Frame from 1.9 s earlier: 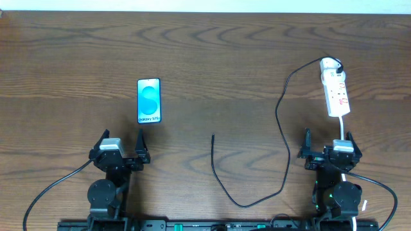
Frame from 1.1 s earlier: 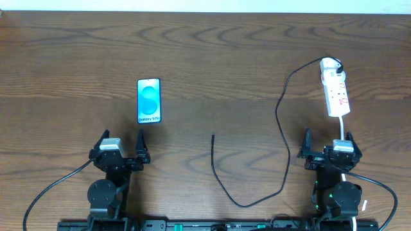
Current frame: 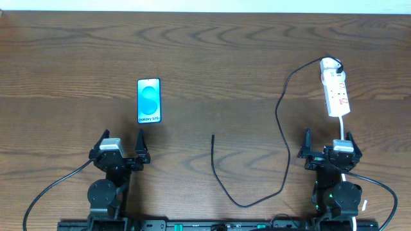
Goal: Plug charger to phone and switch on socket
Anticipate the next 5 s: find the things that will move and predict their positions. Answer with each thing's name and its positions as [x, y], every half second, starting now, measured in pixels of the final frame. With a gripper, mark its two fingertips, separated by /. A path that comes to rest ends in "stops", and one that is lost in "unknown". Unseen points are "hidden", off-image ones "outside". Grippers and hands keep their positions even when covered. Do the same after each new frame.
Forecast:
robot's left gripper: [109, 132]/[140, 131] [109, 132]/[140, 131] [109, 132]/[140, 131] [109, 132]/[140, 131] [109, 132]/[140, 131] [98, 120]/[133, 119] [101, 96]/[135, 94] [103, 89]/[137, 87] [109, 90]/[141, 89] [112, 97]/[143, 96] [121, 99]/[152, 100]

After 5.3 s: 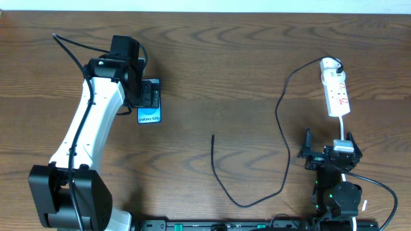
robot's left gripper: [124, 100]/[153, 102] [128, 100]/[149, 101] [128, 100]/[159, 101] [128, 91]/[159, 91] [133, 90]/[162, 89] [132, 89]/[161, 88] [133, 89]/[162, 89] [135, 91]/[163, 91] [132, 92]/[160, 92] [132, 93]/[160, 92] [133, 97]/[161, 96]

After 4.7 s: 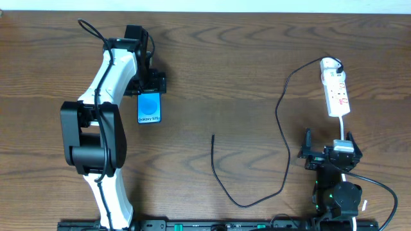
robot's left gripper: [132, 93]/[160, 92] [133, 98]/[161, 97] [134, 98]/[161, 97] [134, 96]/[162, 95] [134, 96]/[162, 95] [134, 96]/[162, 95] [136, 100]/[163, 99] stops

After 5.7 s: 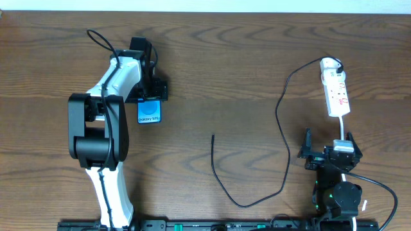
robot's left gripper: [137, 101]/[162, 100] [137, 101]/[162, 100] [137, 101]/[162, 100] [138, 101]/[161, 100] [139, 101]/[160, 101] [139, 101]/[160, 101] [139, 101]/[160, 101] [139, 101]/[160, 101] [139, 101]/[160, 101] [139, 101]/[159, 100] [135, 93]/[157, 92]

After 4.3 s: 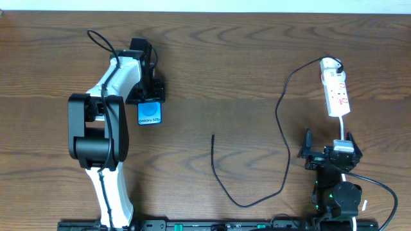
blue-screen smartphone: [149, 102] [147, 95] [161, 92] [179, 88] [195, 83] [198, 81] [201, 80] stops
robot's left gripper: [139, 102]/[159, 101] [136, 95]/[158, 94] [144, 93]/[165, 90] [175, 92]/[191, 83] [195, 90]/[203, 70] [199, 90]/[203, 66] stops

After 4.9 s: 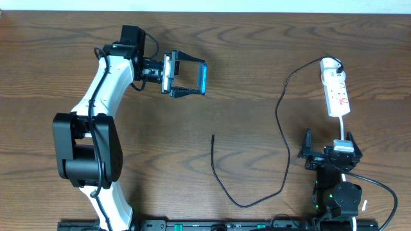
robot's left gripper: [201, 89]/[204, 63] [201, 89]/[204, 63] [201, 89]/[204, 63] [201, 89]/[204, 63] [201, 89]/[204, 63] [201, 89]/[204, 63] [201, 89]/[204, 63] [201, 89]/[204, 63] [200, 90]/[203, 64] [196, 91]/[202, 69] [195, 89]/[203, 71]

